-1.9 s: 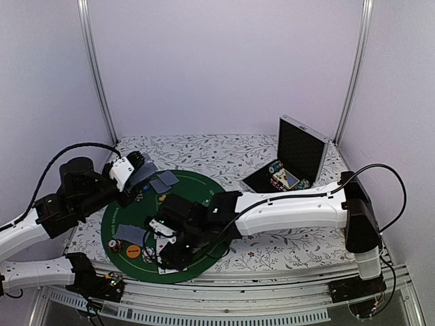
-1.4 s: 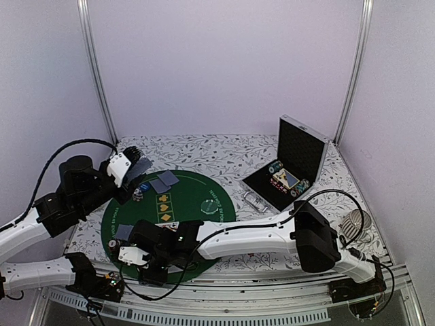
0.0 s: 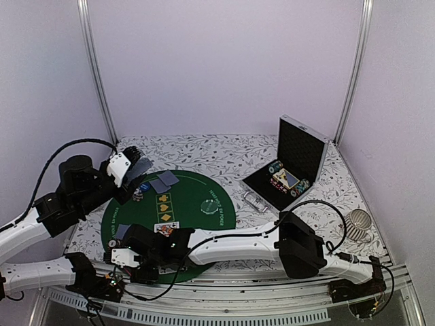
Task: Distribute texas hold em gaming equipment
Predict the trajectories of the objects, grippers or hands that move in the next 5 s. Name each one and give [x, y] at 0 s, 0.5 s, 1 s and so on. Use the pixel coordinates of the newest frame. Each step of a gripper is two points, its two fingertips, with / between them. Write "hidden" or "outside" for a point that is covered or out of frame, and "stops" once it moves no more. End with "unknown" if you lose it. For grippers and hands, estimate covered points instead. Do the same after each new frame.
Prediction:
deck of blue-backed cards: [137, 170] [137, 170] [141, 168] [149, 181] [150, 183] [150, 184] [150, 184] [150, 184] [150, 184] [147, 182] [145, 179]
blue-backed playing card: [137, 169] [137, 169] [141, 167] [149, 180] [150, 181] [151, 182] [155, 181] [158, 179] [162, 171] [191, 133] [182, 156]
robot's left gripper: [133, 162]/[145, 175] [133, 161]/[145, 175] [137, 163]/[149, 178] [151, 175]/[159, 193] [151, 176]/[159, 194] [151, 178]/[159, 195] [150, 177]/[159, 194] [150, 177]/[159, 194] [150, 177]/[158, 194] [149, 176]/[158, 193] [146, 172]/[155, 189]
robot's right gripper: [132, 278]/[133, 255] [128, 282]/[128, 255] [167, 224]/[175, 195] [164, 162]/[180, 155] [145, 181]/[160, 175] [155, 179]/[167, 174] [156, 174]/[167, 168] [162, 171]/[167, 169] [169, 167]/[169, 167] [194, 135]/[194, 135] [183, 147]/[183, 147]

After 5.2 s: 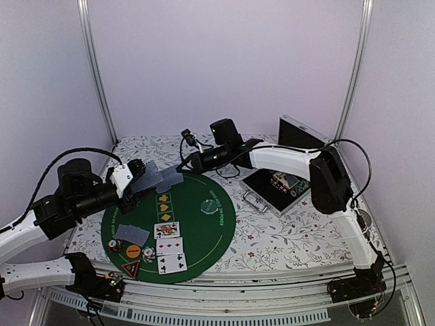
blue-backed playing card: [171, 177] [167, 206] [163, 208] [163, 210] [163, 214] stops
robot's right gripper: [178, 170]/[178, 170] [175, 201]/[175, 201] [170, 204]/[170, 204] [170, 205]/[171, 205] [171, 208]/[171, 208] [172, 211]/[172, 211] [170, 208]/[175, 209] [163, 170]/[180, 166] [156, 155]/[170, 148] [149, 177]/[162, 170] [157, 172]/[166, 167]

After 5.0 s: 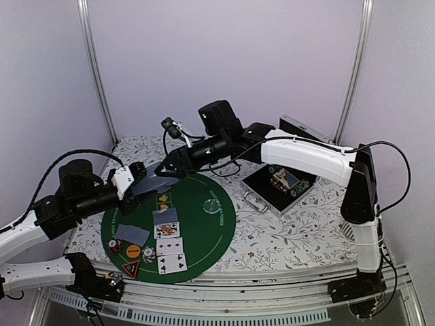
blue-backed playing card: [152, 178] [154, 176] [156, 175] [171, 144] [170, 168] [166, 189] [164, 195] [163, 198] stops
robot's right gripper: [157, 172]/[166, 168] [160, 168]/[163, 167] [163, 167]/[163, 167] [179, 134]/[179, 134] [175, 150]/[175, 150] [175, 189]/[175, 189] [171, 191]/[171, 191] [170, 196]/[170, 196] [169, 195]/[173, 196] [166, 177]/[179, 175] [169, 154]/[175, 152]

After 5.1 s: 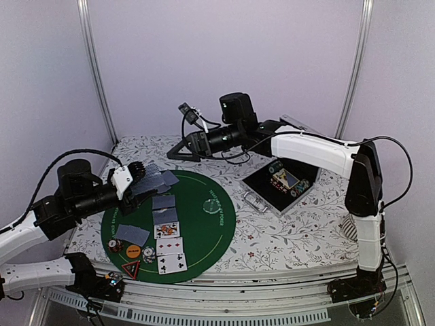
deck of blue-backed cards: [146, 179] [147, 180] [159, 189] [180, 204] [200, 219] [211, 227] [213, 231] stops
robot's left gripper: [148, 174]/[157, 191] [148, 174]/[157, 192] [148, 174]/[157, 192] [145, 167]/[160, 198] [142, 164]/[159, 196] [142, 164]/[159, 196] [143, 164]/[159, 196] [143, 164]/[159, 196] [136, 159]/[157, 187] [87, 152]/[114, 154] [98, 170]/[122, 169]
robot's right gripper: [167, 158]/[172, 156] [155, 172]/[158, 171] [156, 173]/[156, 173] [170, 177]/[171, 178] [216, 211]/[216, 211] [221, 223]/[222, 223] [223, 226]/[224, 226] [222, 224]/[232, 227] [227, 179]/[246, 177] [317, 154]/[335, 156] [332, 185]/[355, 185]

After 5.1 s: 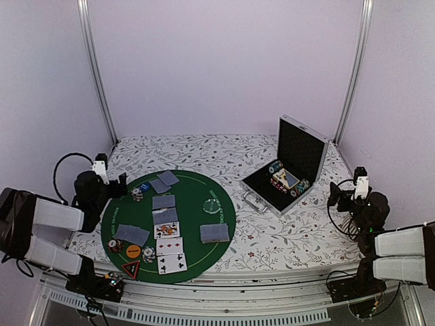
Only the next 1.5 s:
robot's right gripper: [331, 183]/[354, 182] [327, 172]/[350, 168] [327, 174]/[349, 171] [326, 168]/[347, 164]

